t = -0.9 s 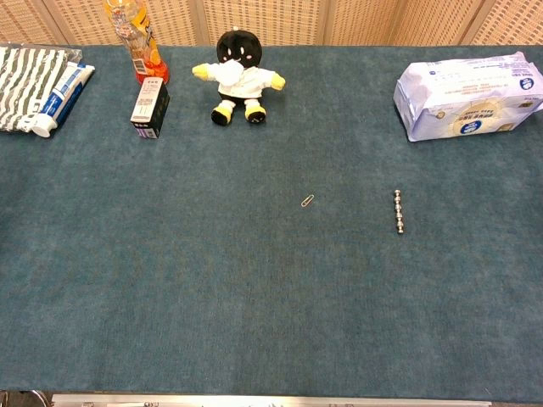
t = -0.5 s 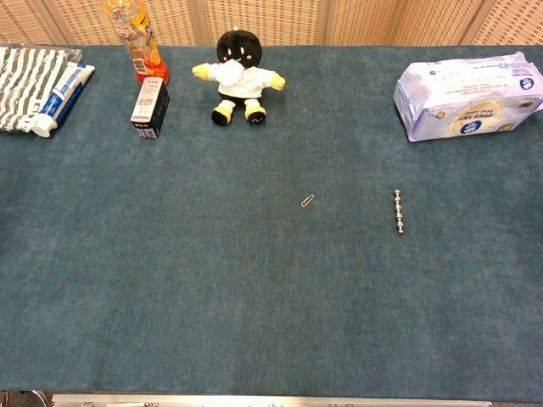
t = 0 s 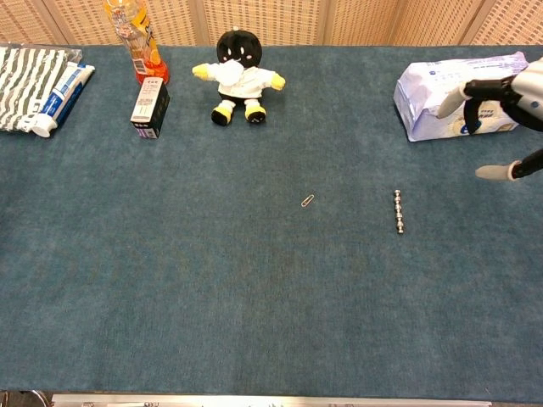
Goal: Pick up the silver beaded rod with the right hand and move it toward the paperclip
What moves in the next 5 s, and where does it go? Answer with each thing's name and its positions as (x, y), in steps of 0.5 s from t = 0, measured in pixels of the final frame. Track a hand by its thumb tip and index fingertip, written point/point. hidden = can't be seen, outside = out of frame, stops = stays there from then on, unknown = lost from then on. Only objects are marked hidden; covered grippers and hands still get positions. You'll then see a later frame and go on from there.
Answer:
silver beaded rod: (399, 212) (399, 212) (399, 212) (399, 212) (399, 212) (399, 212) (399, 212) (398, 212) (399, 210) (393, 197) (360, 172)
right robot hand: (478, 172)/(440, 116) (425, 192)/(399, 163) (418, 215)/(395, 194) (418, 225)/(399, 209) (414, 225)/(400, 214) (410, 227)/(398, 218) (406, 229)/(395, 218) (403, 229)/(393, 221) (400, 228)/(393, 221) (395, 216)/(388, 207) (361, 190)/(357, 181)

